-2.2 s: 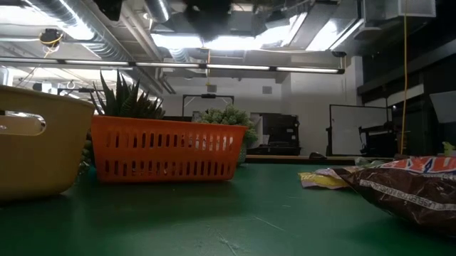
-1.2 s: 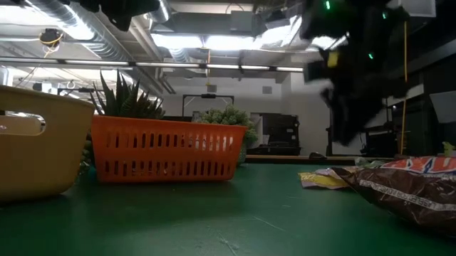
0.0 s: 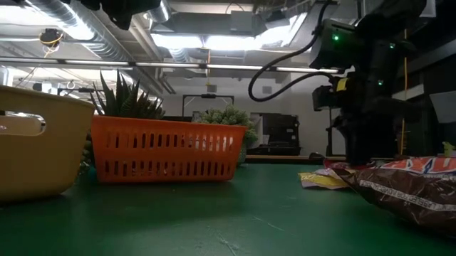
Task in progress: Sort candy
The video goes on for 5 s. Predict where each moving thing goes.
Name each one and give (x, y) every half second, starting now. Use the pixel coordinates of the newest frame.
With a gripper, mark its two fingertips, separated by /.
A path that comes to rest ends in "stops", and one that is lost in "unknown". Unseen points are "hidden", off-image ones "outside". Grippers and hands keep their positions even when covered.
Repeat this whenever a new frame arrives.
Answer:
red candy packet: (346, 166) (305, 129) (257, 86) (237, 68) (236, 67) (235, 66) (233, 64) (224, 65) (218, 64) (217, 66) (217, 69)
robot's left gripper: outside (163, 0)/outside (179, 44)/(180, 29) (202, 47)/(205, 32) (209, 62)/(213, 48) (211, 66)/(215, 53) (211, 64)/(216, 50) (211, 60)/(216, 47) (212, 60)/(217, 48) (211, 67)/(215, 57) (213, 63)/(214, 62)
robot's right gripper: (354, 170)/(352, 170) (306, 128)/(306, 128) (242, 69)/(243, 70) (239, 67)/(239, 67) (240, 69)/(240, 69) (241, 69)/(241, 70) (237, 63)/(237, 64) (224, 61)/(225, 62) (220, 60)/(221, 61) (217, 56)/(218, 57) (216, 54)/(217, 56)

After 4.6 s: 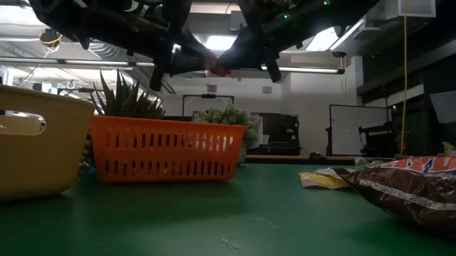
red candy packet: (217, 67) (217, 69) (206, 60) hidden hidden hidden hidden hidden hidden hidden hidden
yellow candy packet: (341, 176) (341, 176) (341, 176) (341, 176) (341, 176) (341, 176) (341, 176) (341, 176) (339, 175) (328, 136) (317, 97)
robot's left gripper: (211, 65)/(215, 59) (214, 62)/(214, 62) (204, 51)/(204, 50) (24, 13)/(23, 12) outside outside (11, 68)/(16, 42) (22, 71)/(27, 46) (23, 71)/(28, 46) (63, 45)/(66, 16) (102, 31)/(98, 3)
robot's right gripper: (217, 55)/(218, 56) (216, 54)/(217, 57) (228, 67)/(232, 77) (257, 97)/(260, 105) (256, 97)/(260, 104) (261, 100)/(263, 106) (319, 101)/(313, 110) (356, 126)/(341, 129) (377, 180)/(359, 178) (372, 178)/(370, 178) (349, 117)/(348, 117)

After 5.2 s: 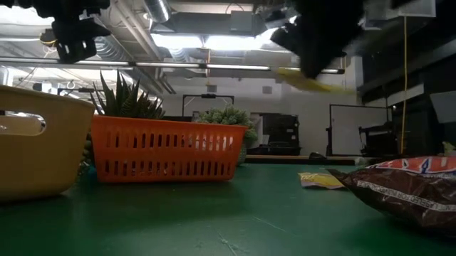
yellow candy packet: (312, 82) (202, 69) hidden hidden hidden hidden hidden hidden hidden hidden hidden
green candy in clear wrapper: (372, 164) (372, 164) (372, 164) (372, 164) (372, 164) (372, 164) (372, 164) (367, 160) (362, 157) (358, 154) (299, 117)
robot's left gripper: (108, 31)/(102, 4) (115, 34)/(107, 10) (116, 33)/(108, 10) (117, 33)/(108, 10) (120, 42)/(111, 20) (131, 54)/(124, 33) (134, 50)/(127, 29) (134, 51)/(127, 29) (135, 49)/(129, 27) (156, 33)/(151, 12) (205, 8)/outside
robot's right gripper: (307, 81)/(305, 81) (184, 50)/(185, 50) (171, 68)/(174, 69) (192, 63)/(198, 68) (299, 52)/(296, 58) (357, 113)/(357, 113) (370, 151)/(371, 148) (375, 168)/(374, 163) (376, 168)/(376, 167) (347, 146)/(347, 147) (297, 108)/(297, 109)

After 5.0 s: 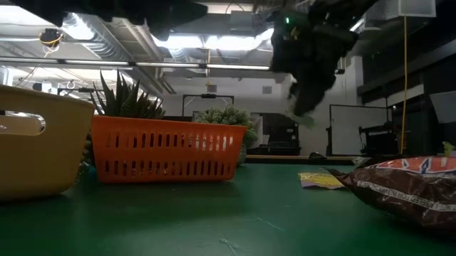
green candy in clear wrapper: (299, 117) (276, 87) (252, 57) (243, 46) (244, 46) (244, 46) (223, 33) (90, 7) hidden hidden hidden
robot's left gripper: (205, 8)/outside (226, 26)/(224, 14) (233, 19)/(232, 6) (240, 22)/(239, 8) (239, 20)/(239, 16) (239, 19)/(239, 19) (237, 19)/(237, 19) outside (14, 34)/(3, 14) (10, 77)/outside (47, 87)/(34, 59)
robot's right gripper: (297, 108)/(297, 109) (237, 31)/(237, 32) (231, 19)/(231, 21) (231, 19)/(231, 21) (232, 20)/(231, 22) (233, 19)/(227, 33) (260, 4)/(249, 32) (305, 20)/(288, 46) (309, 23)/(292, 49) (336, 89)/(325, 92) (356, 136)/(355, 132)

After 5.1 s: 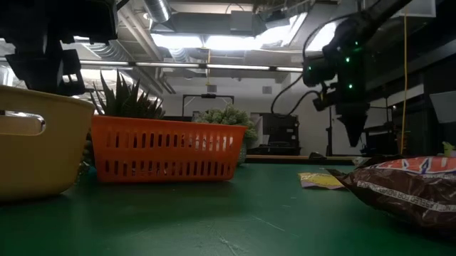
green candy in clear wrapper: (363, 163) (363, 163) (363, 165) (358, 162) (352, 159) (292, 117) hidden hidden hidden hidden hidden
robot's left gripper: (48, 87)/(34, 59) (59, 90)/(48, 64) (60, 90)/(49, 64) (70, 92)/(61, 68) (124, 58)/(117, 32) (181, 27)/(178, 12) (201, 10)/outside outside outside outside outside
robot's right gripper: (353, 140)/(354, 137) (362, 155)/(365, 151) (357, 162)/(360, 159) (358, 160)/(358, 160) (343, 152)/(343, 153) (288, 100)/(288, 103) outside outside outside outside outside

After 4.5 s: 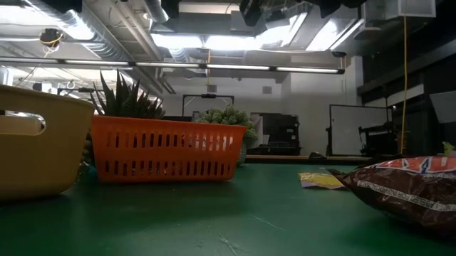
green candy in clear wrapper: hidden hidden hidden (185, 10) (17, 65) hidden hidden hidden hidden hidden hidden
robot's left gripper: outside outside outside (181, 11)/(181, 11) outside (27, 106)/(22, 88) (40, 106)/(35, 88) (47, 107)/(43, 90) (47, 107)/(43, 90) (53, 108)/(49, 91) (107, 44)/(103, 18)
robot's right gripper: outside outside outside outside outside/(271, 30) (336, 79)/(327, 98) (366, 117)/(364, 115) (384, 149)/(390, 146) (378, 160)/(384, 157) (384, 168)/(388, 164) (375, 165)/(376, 165)

